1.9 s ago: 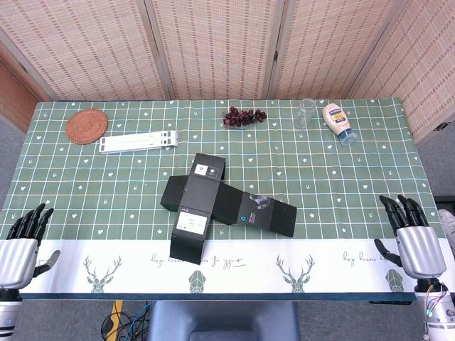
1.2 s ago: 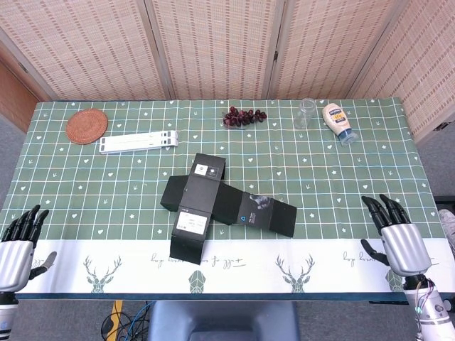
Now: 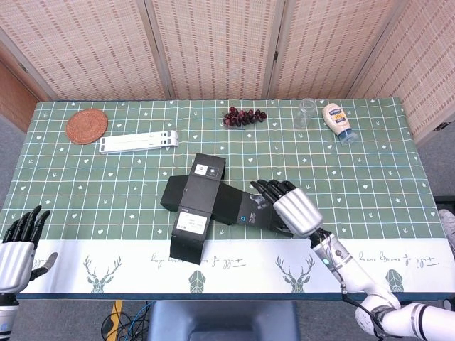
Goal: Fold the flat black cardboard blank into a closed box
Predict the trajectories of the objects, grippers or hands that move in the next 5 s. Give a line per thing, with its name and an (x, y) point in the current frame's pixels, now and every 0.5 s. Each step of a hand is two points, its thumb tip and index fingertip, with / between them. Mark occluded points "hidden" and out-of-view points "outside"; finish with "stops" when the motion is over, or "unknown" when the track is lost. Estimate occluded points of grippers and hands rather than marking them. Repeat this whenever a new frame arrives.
black cardboard box blank: (217, 205) (217, 205) (217, 205) (216, 204) (211, 200) (202, 201) (212, 221) (232, 221) (229, 228) (211, 213) (219, 210)
left robot hand: (57, 253)/(50, 211) (58, 253)/(51, 211) (57, 255)/(49, 214) (60, 256)/(52, 215) (61, 256)/(54, 214) (60, 256)/(52, 214) (63, 256)/(56, 213) (67, 256)/(60, 214) (69, 257)/(63, 215) stops
right robot hand: (273, 227)/(251, 183) (240, 227)/(213, 192) (238, 227)/(214, 195) (237, 226)/(216, 194) (232, 219)/(214, 190) (222, 210)/(207, 187) (227, 200)/(212, 185) (247, 200)/(233, 185) (249, 209)/(234, 198) (247, 213)/(236, 193) (249, 206)/(245, 170)

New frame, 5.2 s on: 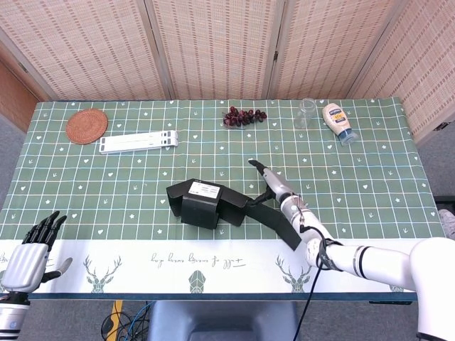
black cardboard box blank: (222, 208) (226, 191) (226, 184) (226, 184) (226, 184) (219, 185) (210, 192) (209, 196) stops
left robot hand: (72, 259)/(66, 216) (70, 259)/(65, 216) (69, 257)/(63, 215) (65, 259)/(58, 216) (61, 261)/(52, 218) (59, 261)/(50, 218) (61, 259)/(53, 217) (69, 249)/(64, 206) (90, 229)/(96, 193) (111, 216)/(125, 185) (123, 213)/(137, 181)
right robot hand: (250, 203)/(249, 161) (251, 193)/(259, 149) (237, 200)/(237, 148) (223, 220)/(213, 183) (216, 223)/(203, 197) (211, 225)/(198, 205) (214, 237)/(202, 218) (225, 241)/(207, 211) (254, 209)/(237, 172) (285, 182)/(274, 148) (291, 178)/(284, 148)

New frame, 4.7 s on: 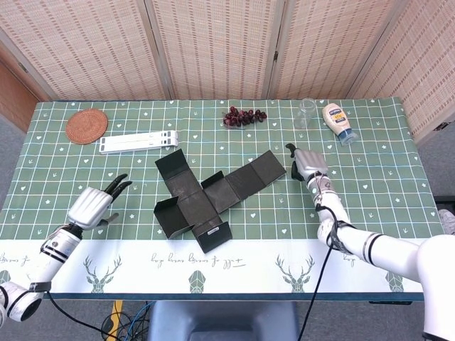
black cardboard box blank: (209, 196) (209, 196) (209, 196) (204, 200) (197, 205) (192, 208) (187, 214) (187, 217) (189, 217) stops
left robot hand: (118, 214)/(132, 182) (126, 213)/(141, 180) (138, 214)/(153, 180) (149, 217)/(165, 183) (151, 220)/(168, 184) (152, 220)/(170, 185) (155, 220)/(173, 185) (159, 220)/(176, 185) (163, 220)/(179, 185) (151, 215)/(166, 178) (143, 212)/(154, 174)
right robot hand: (294, 177)/(287, 146) (289, 179)/(283, 149) (283, 180)/(278, 152) (276, 183)/(270, 156) (272, 190)/(264, 162) (263, 200)/(253, 171) (253, 215)/(241, 186) (248, 224)/(235, 195) (243, 226)/(231, 198) (250, 217)/(240, 184) (256, 221)/(247, 181)

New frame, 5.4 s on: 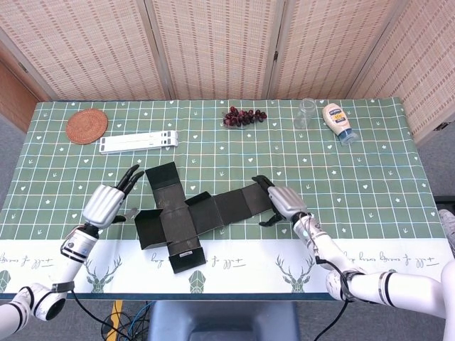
black cardboard box blank: (193, 215) (193, 215) (193, 215) (193, 215) (193, 215) (193, 215) (195, 214) (200, 212) stops
left robot hand: (138, 210)/(144, 172) (130, 208)/(136, 170) (125, 209)/(131, 171) (120, 210)/(124, 172) (116, 211)/(119, 172) (114, 211)/(117, 172) (114, 211)/(116, 172) (118, 214)/(122, 176) (135, 222)/(145, 186) (154, 230)/(165, 191) (166, 238)/(171, 192)
right robot hand: (260, 224)/(252, 178) (264, 221)/(250, 176) (256, 223)/(234, 184) (243, 223)/(222, 190) (234, 222)/(214, 191) (229, 222)/(210, 192) (229, 222)/(211, 192) (235, 219)/(217, 190) (241, 217)/(223, 188) (238, 217)/(220, 188) (228, 216)/(208, 189)

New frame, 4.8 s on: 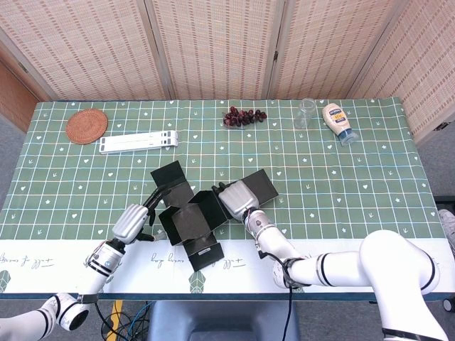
black cardboard box blank: (204, 212) (200, 214) (198, 215) (197, 215) (196, 216) (194, 217) (191, 219) (190, 222) (192, 224) (190, 220) (184, 216)
left robot hand: (164, 236)/(171, 190) (169, 242)/(171, 196) (173, 245)/(176, 200) (177, 245)/(178, 201) (181, 248)/(182, 204) (182, 250)/(183, 207) (182, 253)/(180, 211) (183, 255)/(177, 215) (183, 255)/(179, 217) (181, 252)/(176, 214) (174, 249)/(170, 209)
right robot hand: (232, 217)/(213, 188) (221, 216)/(198, 191) (217, 217)/(195, 192) (214, 220)/(191, 197) (212, 222)/(188, 200) (209, 224)/(184, 204) (204, 226)/(178, 208) (200, 228)/(174, 211) (199, 227)/(176, 212) (206, 226)/(173, 206) (226, 223)/(193, 198)

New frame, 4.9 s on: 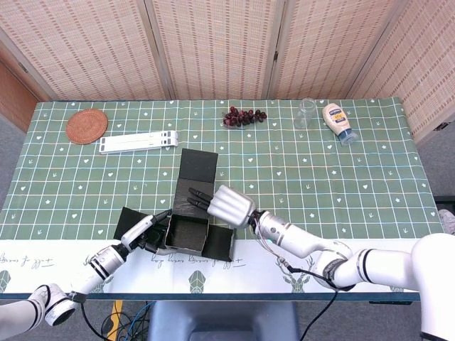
black cardboard box blank: (186, 218) (178, 206) (173, 197) (173, 198) (174, 202) (179, 208) (183, 212) (187, 214) (190, 214) stops
left robot hand: (176, 251)/(172, 211) (168, 240)/(161, 202) (160, 229)/(154, 191) (161, 231)/(155, 193) (165, 236)/(160, 197) (171, 243)/(168, 204) (175, 248)/(174, 209) (178, 249)/(178, 210) (180, 249)/(181, 207) stops
right robot hand: (220, 222)/(188, 200) (247, 224)/(213, 194) (238, 229)/(205, 200) (220, 229)/(187, 202) (204, 232)/(169, 209) (198, 237)/(167, 219) (200, 242)/(175, 228) (203, 245)/(184, 234) (203, 247)/(184, 237) (203, 249)/(186, 242) (201, 250)/(186, 243)

